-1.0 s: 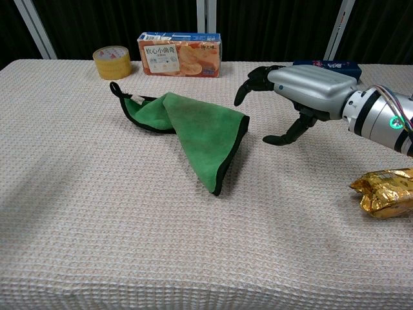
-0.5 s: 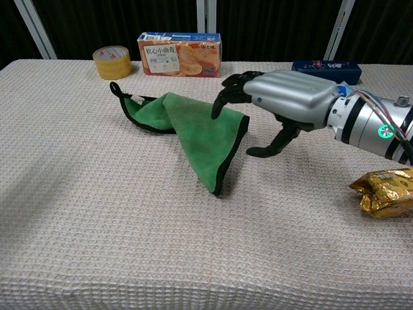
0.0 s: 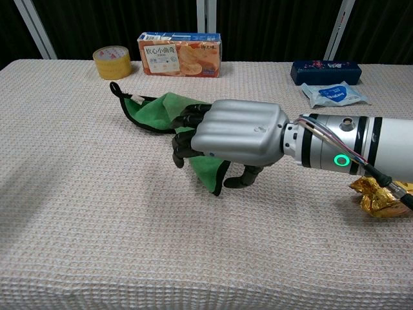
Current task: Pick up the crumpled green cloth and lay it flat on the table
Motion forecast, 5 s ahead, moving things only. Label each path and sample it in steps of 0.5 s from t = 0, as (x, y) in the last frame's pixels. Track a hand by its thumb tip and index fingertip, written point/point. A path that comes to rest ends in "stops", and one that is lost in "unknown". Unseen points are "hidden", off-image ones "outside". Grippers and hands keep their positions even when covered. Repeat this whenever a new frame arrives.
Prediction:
green cloth with black trim: (192, 128) (189, 127) (181, 106) (155, 73) (136, 57) (129, 57) (128, 59) (139, 58) (142, 37) (148, 93) (145, 129)
left robot hand: outside outside outside (84, 119)/(92, 71) (101, 112)/(103, 87) (98, 102)/(99, 92) (89, 98)/(89, 90) (46, 77)/(43, 68) (49, 4)/(46, 0) (53, 90)/(49, 78) (50, 156)/(61, 129)
right robot hand: (225, 184)/(180, 167) (206, 177)/(182, 168) (176, 91)/(161, 88) outside outside outside outside outside outside (217, 92)/(212, 83) (217, 129)/(216, 120)

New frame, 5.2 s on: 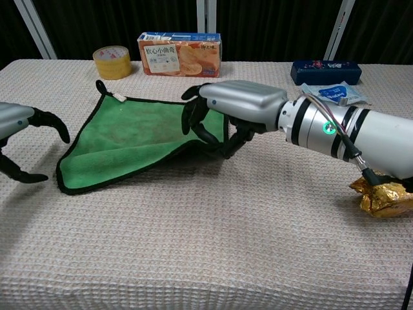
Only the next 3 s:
green cloth with black trim: (142, 138) (148, 146) (148, 146) (149, 146) (150, 145) (145, 152) (143, 154)
left robot hand: (47, 178)/(68, 141) (30, 193)/(57, 143) (38, 191)/(57, 155) (61, 195)/(73, 171) (70, 186)/(77, 180) (49, 189)/(54, 185) outside
right robot hand: (216, 153)/(218, 145) (235, 180)/(195, 143) (271, 142)/(217, 72) (289, 110)/(247, 32) (296, 104)/(261, 30) (295, 106)/(260, 35) (331, 89)/(303, 17)

